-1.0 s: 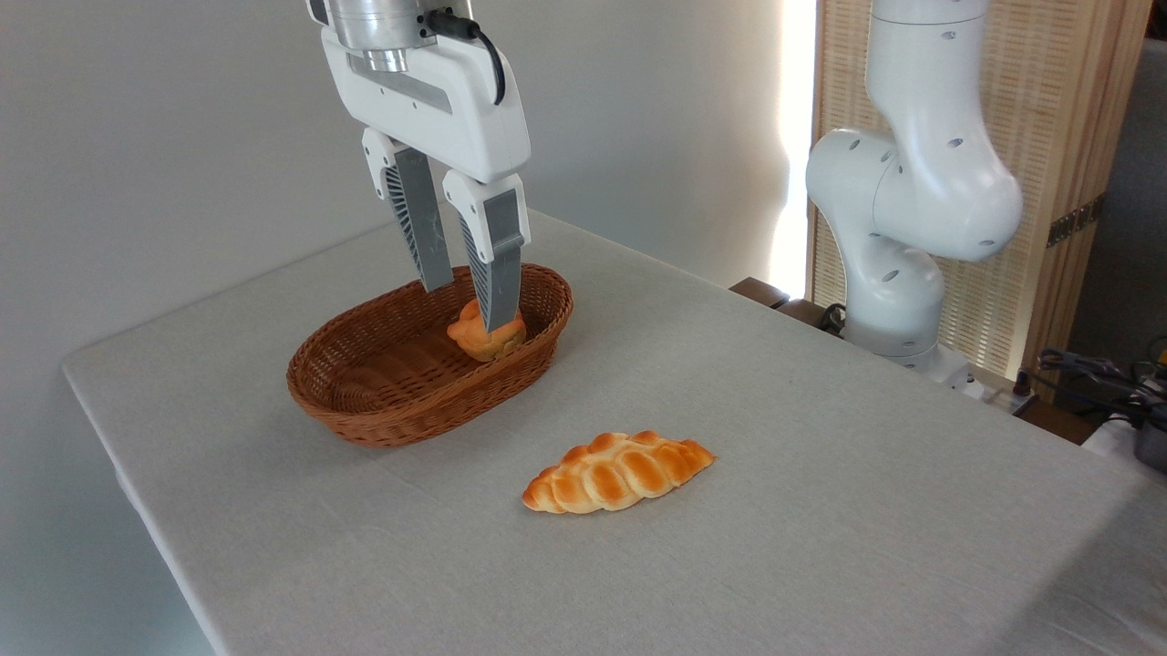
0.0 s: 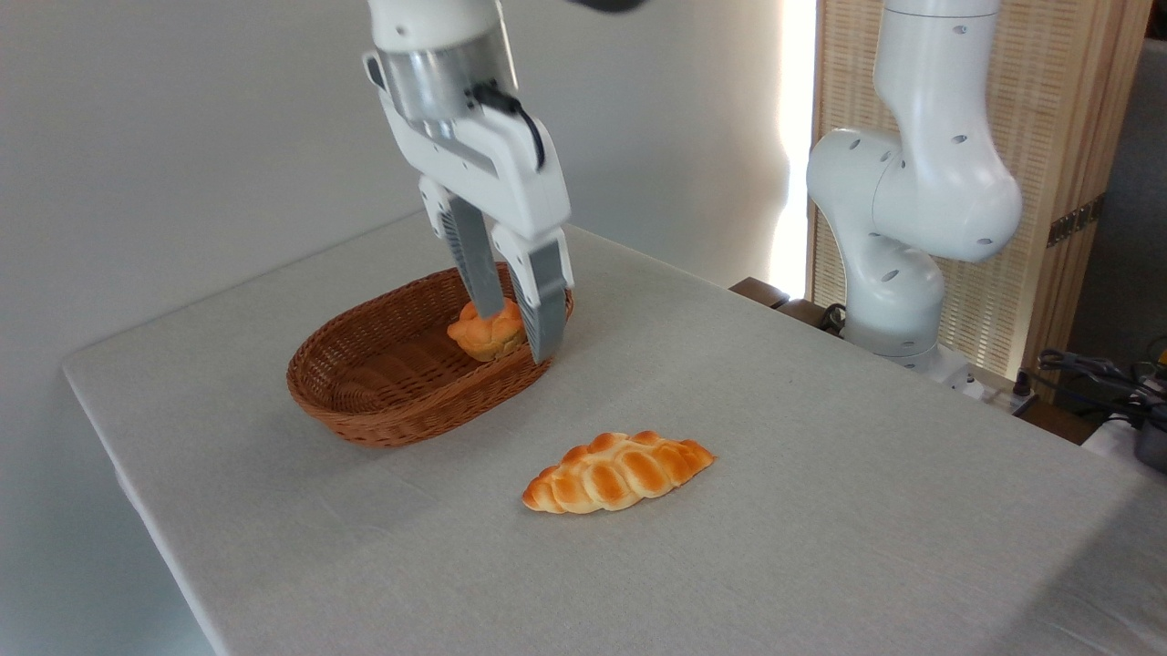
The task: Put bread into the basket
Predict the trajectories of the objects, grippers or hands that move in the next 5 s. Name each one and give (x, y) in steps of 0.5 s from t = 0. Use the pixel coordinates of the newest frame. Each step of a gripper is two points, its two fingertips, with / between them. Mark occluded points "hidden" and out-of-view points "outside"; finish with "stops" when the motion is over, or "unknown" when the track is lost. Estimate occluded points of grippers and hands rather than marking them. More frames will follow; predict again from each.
long golden croissant bread: (616, 474) (616, 474) (616, 474) (618, 474) (621, 476) (622, 476) (608, 466) (532, 408) (427, 341) (394, 357) (397, 363)
white gripper with gray fingers: (492, 315)/(545, 359) (530, 363)/(577, 407) (568, 411)/(608, 456) (596, 447)/(629, 491) (606, 461)/(635, 503) (610, 465)/(636, 504) (596, 453)/(619, 487) (522, 388)/(549, 423) (412, 324)/(445, 354) (383, 339)/(416, 370) (376, 337)/(425, 381)

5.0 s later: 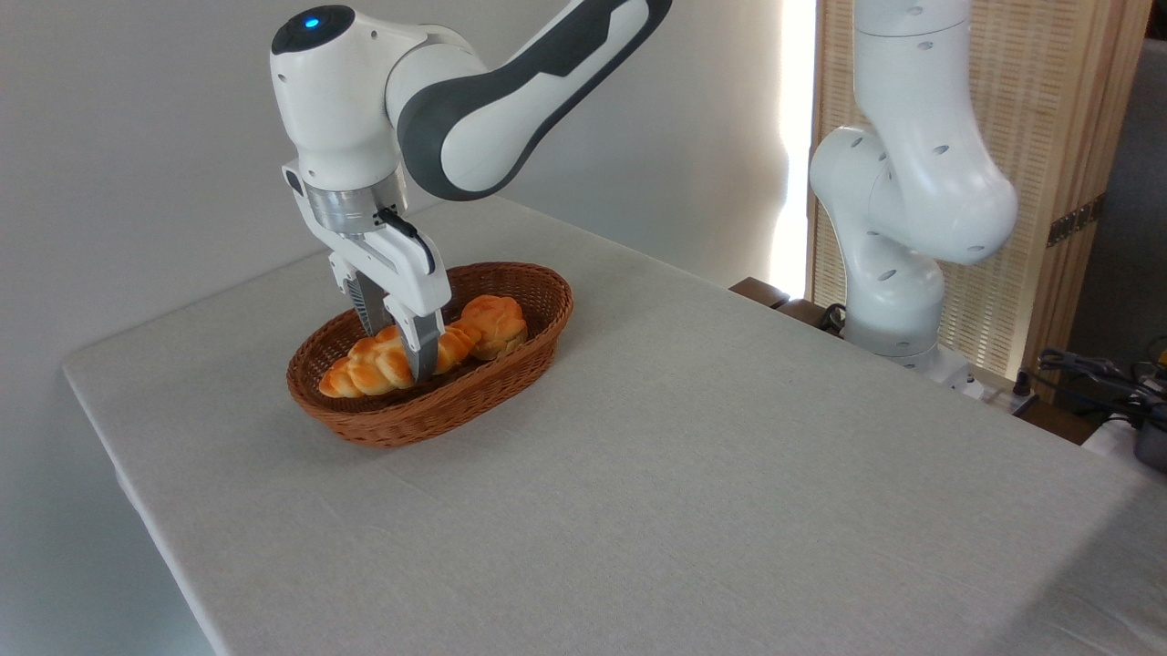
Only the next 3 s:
white gripper with gray fingers: (376, 337)/(425, 381) (377, 344)/(429, 383) (357, 326)/(405, 368) (383, 303)/(434, 349) (408, 281)/(463, 330) (418, 287)/(474, 333) (427, 294)/(485, 336)

